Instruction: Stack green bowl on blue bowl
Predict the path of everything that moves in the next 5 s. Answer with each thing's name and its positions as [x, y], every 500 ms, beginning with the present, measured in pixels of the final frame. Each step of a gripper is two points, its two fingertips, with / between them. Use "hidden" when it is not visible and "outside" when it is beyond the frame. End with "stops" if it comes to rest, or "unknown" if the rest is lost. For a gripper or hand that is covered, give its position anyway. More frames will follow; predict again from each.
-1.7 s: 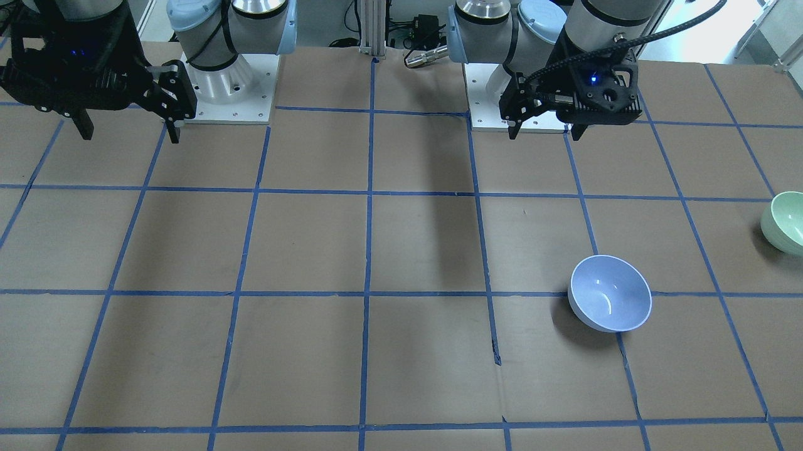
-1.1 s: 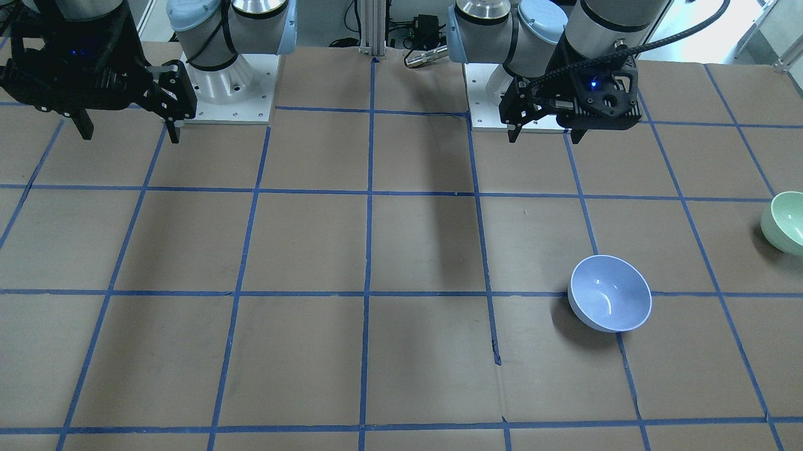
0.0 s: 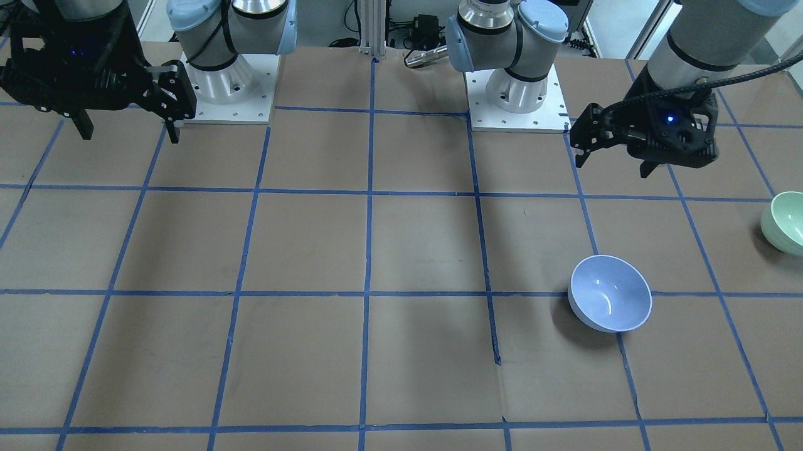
robot's left gripper: [638, 174]/[579, 164] [716, 182]/[657, 162] [789, 188]/[733, 160] outside/[772, 165] outside/[776, 163] outside/[771, 171] [799, 215]/[769, 184] [792, 225]/[762, 195] [790, 227]/[763, 201] [777, 216]/[773, 212] [777, 214]/[774, 211]

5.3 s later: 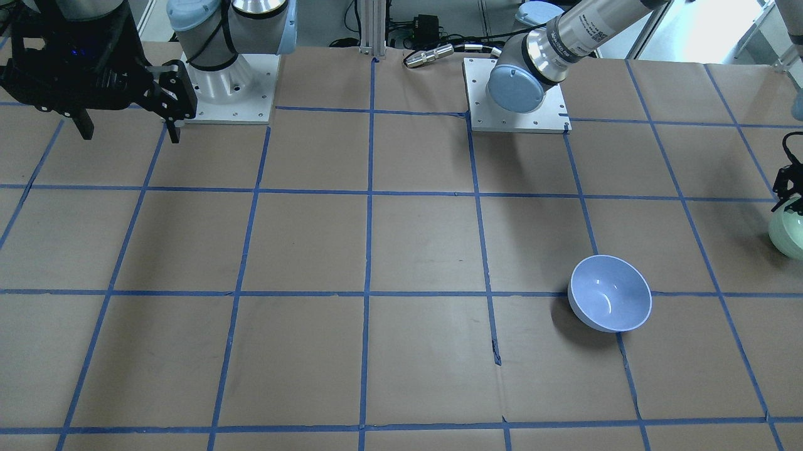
green bowl: [802, 229] [802, 229] [802, 233] [802, 244] [802, 255] [776, 277] [727, 294] [680, 292] [632, 290] [614, 288] [614, 287]
robot's left gripper: [776, 214]/[773, 211] [776, 214]/[773, 211] [776, 214]/[773, 211] [782, 210]/[781, 208] [789, 224]/[787, 221] [762, 251]/[759, 248] [666, 260]/[664, 258] [607, 255]/[605, 253] [593, 252]/[591, 250] [611, 262]/[588, 234] [635, 243]/[590, 214]

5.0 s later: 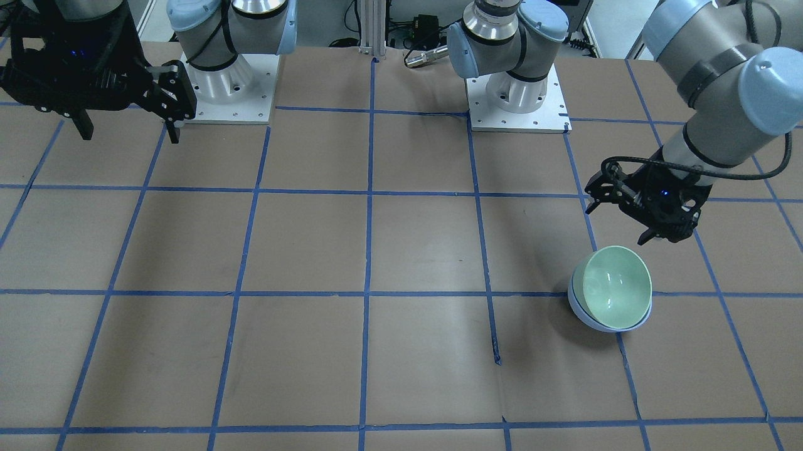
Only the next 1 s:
robot's left gripper: [636, 240]/[589, 212] [639, 193]/[584, 183] [614, 166]/[557, 165]

